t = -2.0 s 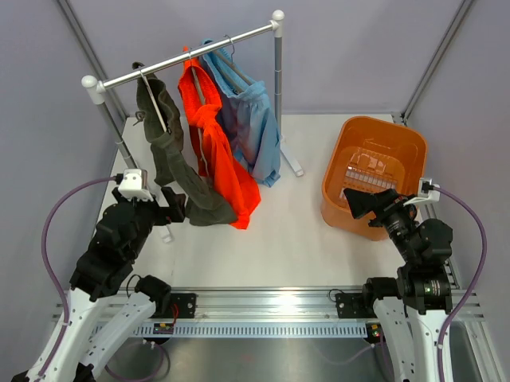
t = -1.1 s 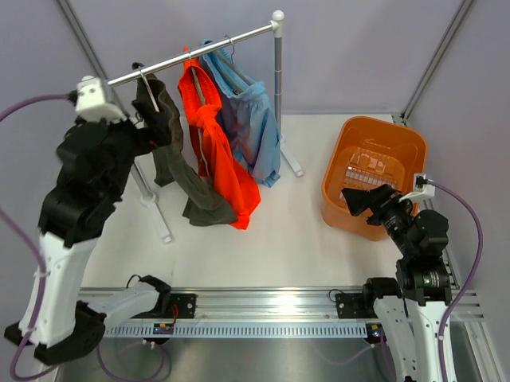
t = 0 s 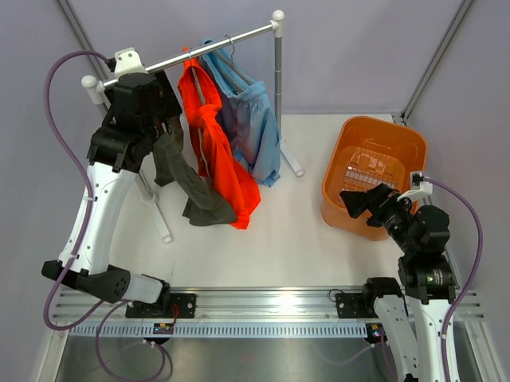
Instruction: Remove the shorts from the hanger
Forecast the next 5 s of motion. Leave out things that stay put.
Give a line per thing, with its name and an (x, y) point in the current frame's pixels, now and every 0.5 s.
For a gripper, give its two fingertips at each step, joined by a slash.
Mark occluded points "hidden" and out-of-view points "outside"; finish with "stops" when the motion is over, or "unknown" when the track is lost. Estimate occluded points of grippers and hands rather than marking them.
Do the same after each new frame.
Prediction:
olive green shorts: (180, 159) (180, 159) (180, 159) (175, 157) (165, 165) (178, 198) (205, 229) (232, 233) (237, 229) stops
cream hanger: (153, 101) (153, 101) (152, 100) (147, 99) (142, 115) (165, 159) (216, 203) (250, 222) (256, 214) (258, 211) (260, 209)
orange shorts: (219, 151) (219, 151) (219, 151) (219, 151) (219, 151) (219, 151) (221, 146) (222, 139) stops
robot's left gripper: (140, 108)/(169, 97) (148, 106)/(170, 99) (157, 103)/(158, 102) (154, 102)/(154, 102) (145, 117)/(145, 117) (168, 163)/(168, 163) (219, 210)/(219, 210) (255, 224)/(256, 224) (261, 212)/(261, 212) (264, 211)/(264, 211) (266, 210)/(266, 210)
robot's right gripper: (343, 192)/(362, 197) (342, 192)/(362, 197) (342, 193)/(361, 198) (340, 195)/(360, 200) (340, 193)/(359, 199) (335, 193)/(354, 198) (332, 186)/(351, 191) (309, 186)/(330, 186) (295, 195)/(317, 194) (279, 198)/(298, 197) (294, 190)/(294, 190)

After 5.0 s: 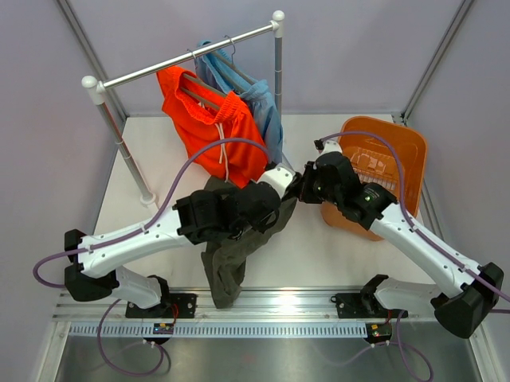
olive green shorts: (240, 228) (243, 228) (247, 228) (240, 237) (289, 207) (395, 145) (406, 119) (382, 126) (387, 176) (373, 183) (373, 181)
cream hanger: (261, 208) (264, 200) (265, 186) (252, 116) (223, 96) (203, 136) (207, 161) (204, 167) (206, 170) (193, 183) (176, 191)
robot's left gripper: (266, 210)/(267, 210) (259, 212)/(259, 213) (254, 203)/(254, 204) (252, 133)/(252, 133) (216, 110)/(216, 110) (206, 149)/(207, 149) (204, 168)/(204, 168) (203, 174)/(203, 174) (207, 175)/(207, 175) (183, 192)/(183, 192) (178, 196)/(178, 196)
robot's right gripper: (296, 189)/(296, 189) (304, 179)/(304, 179) (305, 180)/(305, 180) (277, 195)/(277, 195) (319, 145)/(319, 145) (464, 42)/(464, 42) outside (438, 52)/(438, 52) (435, 122)/(435, 122) (371, 139)/(394, 153) (370, 133)/(396, 149)

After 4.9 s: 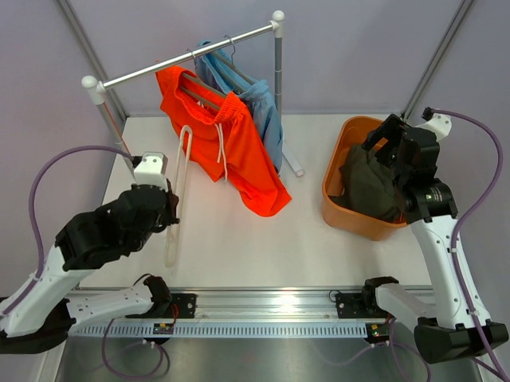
cream hanger: (177, 195) (166, 163) (164, 124) (154, 105) (149, 102) (149, 103) (144, 110) stops
robot's left gripper: (177, 197)/(177, 197) (167, 162)/(167, 161) (161, 119)/(162, 119) (152, 104)/(153, 104) (147, 100)/(148, 100) (149, 101)/(149, 101) (147, 116)/(150, 115) (131, 124)/(147, 118) (118, 134)/(139, 127) (153, 114)/(174, 112) (195, 93)/(216, 88)
robot's right gripper: (371, 133)/(396, 149) (362, 138)/(387, 151) (357, 141)/(382, 152) (357, 144)/(382, 155) (355, 146)/(381, 156) (352, 151)/(378, 161) (352, 154)/(377, 164) (352, 154)/(377, 164) (352, 155)/(377, 165) (352, 157)/(377, 166) (351, 160)/(377, 169)

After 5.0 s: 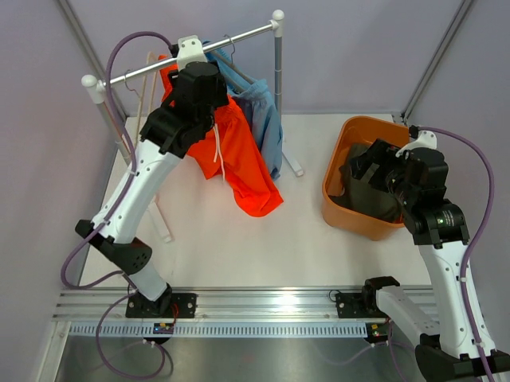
orange shorts: (220, 139) (220, 139) (220, 140) (219, 146) (217, 150) (204, 155) (203, 183) (212, 211) (220, 239) (223, 238) (225, 235)
grey hanger: hidden (199, 88) hidden hidden hidden (190, 103) (194, 137) (212, 172) (231, 207) (234, 208) (236, 207)
robot's left gripper: (195, 93)/(216, 87) (184, 84)/(203, 76) (194, 88)/(212, 81) (199, 85)/(200, 84) (195, 80)/(195, 80) (188, 97)/(189, 97) (203, 147)/(203, 147) (224, 195)/(225, 195) (237, 204)/(237, 204) (236, 216)/(236, 216) (230, 219)/(230, 219)
robot's right gripper: (351, 161)/(377, 170) (352, 164)/(378, 172) (352, 163)/(378, 172) (351, 163)/(378, 172) (351, 163)/(377, 171) (351, 163)/(377, 171) (338, 164)/(363, 169) (270, 190)/(296, 184) (246, 195)/(267, 190) (272, 176)/(272, 176) (279, 174)/(279, 174)

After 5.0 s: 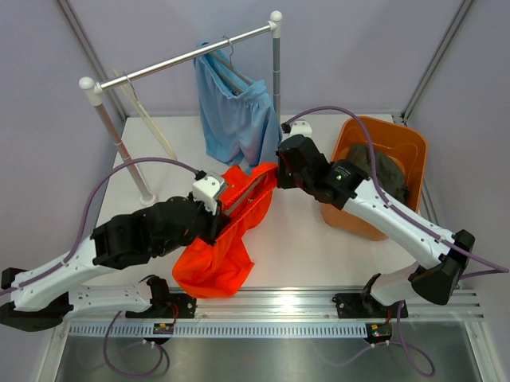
orange shorts: (225, 235) (226, 235) (229, 234) (237, 232) (259, 224) (390, 153) (451, 145) (375, 152) (377, 159) (369, 167) (363, 169)
grey hanger: (236, 207) (242, 199) (243, 172) (246, 130) (215, 112) (202, 142) (204, 164) (205, 175) (208, 177) (206, 180) (199, 186)
robot's left gripper: (230, 219)/(230, 219) (238, 219)/(238, 219) (238, 185)/(238, 185) (245, 138)/(245, 138) (216, 110)/(216, 110) (195, 141)/(195, 141) (210, 162)/(210, 162) (209, 171)/(209, 171) (213, 173)/(213, 173) (210, 175)/(210, 175) (202, 182)/(202, 182)
robot's right gripper: (279, 173)/(279, 173) (286, 176)/(286, 176) (272, 188)/(272, 188) (259, 198)/(259, 198) (272, 181)/(272, 181) (464, 45)/(464, 45) outside (442, 11)/(442, 11) (433, 80)/(433, 80) (389, 123)/(400, 130) (383, 124)/(405, 139)

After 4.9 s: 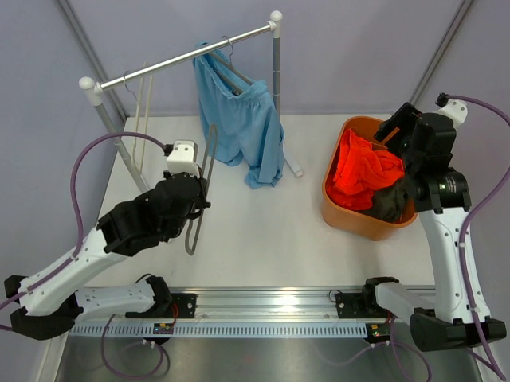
cream hanger: (141, 115) (141, 115) hidden hidden hidden (140, 120) (142, 127) (142, 126) (142, 123) stops
grey hanger: (200, 189) (191, 162) (189, 112) (181, 107) (178, 108) (178, 116) (174, 125) (169, 116) (169, 105) (172, 104) (175, 109)
robot's left gripper: (204, 181)/(204, 181) (194, 152)/(195, 152) (194, 101)/(194, 101) (183, 99)/(184, 99) (182, 104)/(182, 104) (182, 106)/(183, 106) (180, 118)/(180, 118) (173, 107)/(174, 107) (170, 95)/(170, 95) (172, 97)/(172, 97) (172, 100)/(172, 99)
robot's right gripper: (383, 124)/(405, 139) (368, 133)/(392, 145) (356, 149)/(378, 157) (351, 152)/(373, 159) (350, 154)/(371, 161) (350, 154)/(372, 161) stops

